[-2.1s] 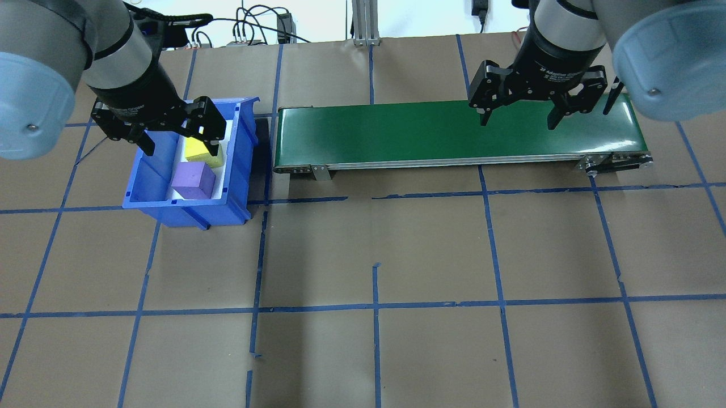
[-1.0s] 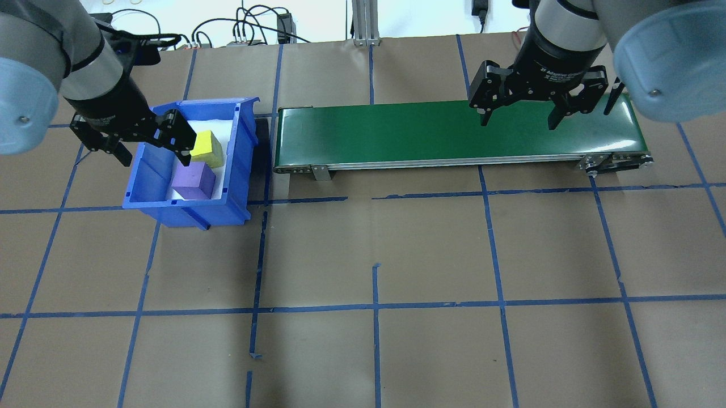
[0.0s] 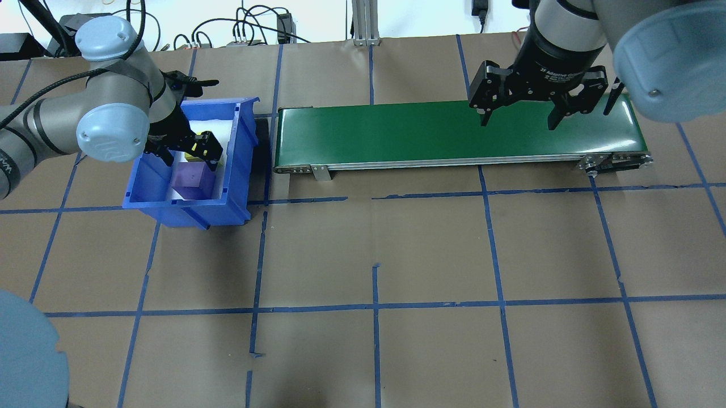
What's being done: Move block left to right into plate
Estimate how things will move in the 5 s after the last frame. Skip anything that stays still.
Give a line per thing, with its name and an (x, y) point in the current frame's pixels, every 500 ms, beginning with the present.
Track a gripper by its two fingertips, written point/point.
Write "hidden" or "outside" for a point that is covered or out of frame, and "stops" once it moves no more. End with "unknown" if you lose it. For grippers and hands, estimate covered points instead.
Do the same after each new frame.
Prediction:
purple block: (194, 181) (194, 181) (192, 181) (191, 175) (191, 138) (226, 101) (292, 118) (319, 129) (328, 131) (341, 129) (357, 128)
robot's left gripper: (172, 160)/(212, 165) (170, 166)/(210, 172) (187, 179)/(203, 181) (186, 178)/(197, 179) (163, 126)/(177, 129) (215, 106)/(229, 107) (294, 125)/(307, 125) (295, 134)/(335, 133) (271, 114)/(314, 116) (184, 90)/(229, 88) (157, 112)/(200, 106)

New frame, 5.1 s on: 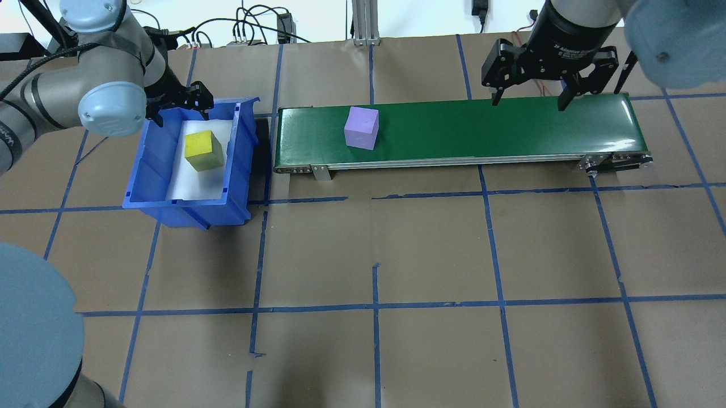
purple block: (362, 128) (376, 128) (393, 127) (406, 127) (418, 126) (438, 125) (453, 124) (468, 124) (483, 123) (497, 122) (511, 122)
yellow block: (204, 151) (205, 151) (203, 141) (203, 110) (247, 96) (298, 125) (308, 130) (319, 130) (333, 130) (347, 129) (361, 129)
robot's left gripper: (162, 120)/(205, 114) (188, 146)/(221, 138) (206, 150)/(214, 148) (201, 105)/(210, 103) (271, 101)/(279, 100) (287, 128)/(317, 127) (274, 120)/(314, 120) (239, 107)/(286, 108) (169, 125)/(227, 125) (160, 138)/(220, 136) (170, 140)/(229, 137)
robot's right gripper: (495, 102)/(557, 107) (490, 70)/(545, 75) (471, 89)/(518, 94) (492, 96)/(534, 104) (517, 102)/(555, 113) (518, 104)/(556, 115) (517, 108)/(555, 118) (517, 107)/(555, 118) (514, 106)/(552, 116) (509, 105)/(546, 116) (508, 108)/(544, 119)

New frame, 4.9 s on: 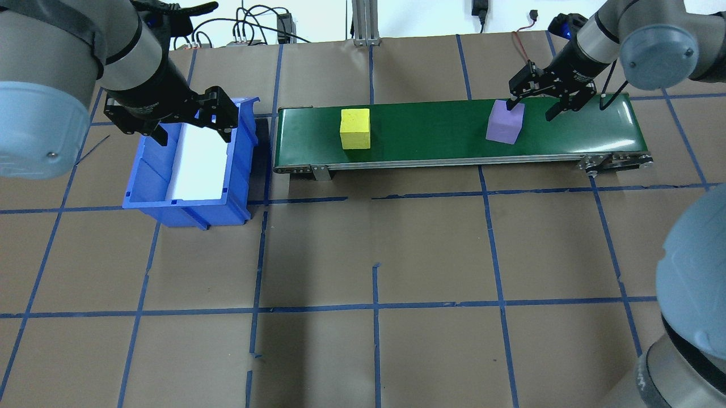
purple block: (505, 122) (524, 121) (528, 120) (532, 122) (560, 117) (664, 116) (725, 151) hidden hidden hidden hidden
yellow block: (355, 129) (375, 128) (390, 128) (404, 127) (417, 126) (434, 126) (450, 124) (465, 124) (480, 124) (494, 122) (506, 122)
robot's right gripper: (508, 107)/(545, 118) (507, 110)/(543, 120) (507, 113)/(537, 122) (519, 124)/(532, 127) (551, 113)/(565, 115) (651, 117)/(665, 118) outside outside outside outside outside

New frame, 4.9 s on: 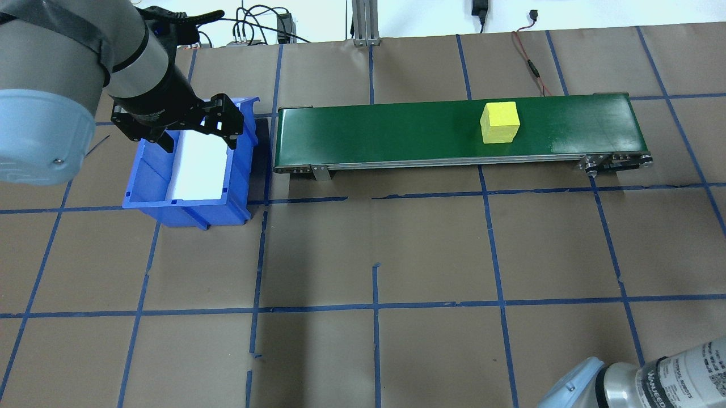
yellow block: (500, 122) (522, 121) (537, 121) (552, 120) (568, 120) (577, 122) (609, 118) (656, 128) hidden hidden hidden
robot's left gripper: (174, 147)/(232, 144) (174, 147)/(232, 144) (174, 147)/(232, 144) (174, 147)/(233, 144) (174, 147)/(233, 144) (174, 147)/(233, 144) (175, 147)/(233, 145) (175, 147)/(234, 145) (175, 147)/(234, 145) (173, 147)/(232, 145) (147, 137)/(207, 132)
robot's right gripper: outside (716, 135)/outside (612, 102)/(652, 107) (556, 98)/(595, 104) (546, 108)/(582, 114) (562, 129)/(574, 130) (592, 125)/(606, 125) (719, 177)/outside outside outside outside

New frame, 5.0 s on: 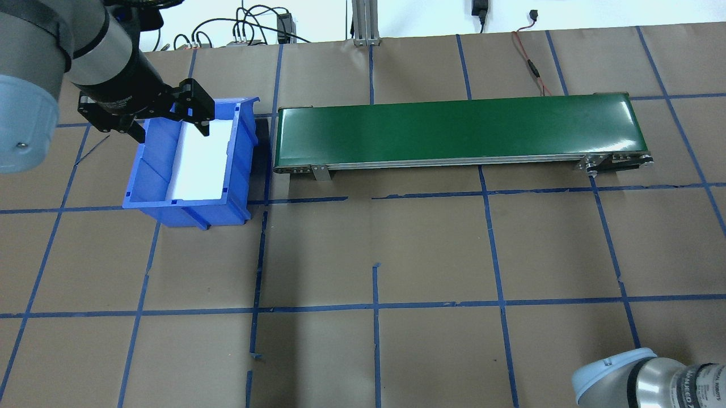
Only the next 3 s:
robot's right gripper: outside outside outside outside (693, 128)/outside (576, 123)/(643, 123) (503, 130)/(570, 136)

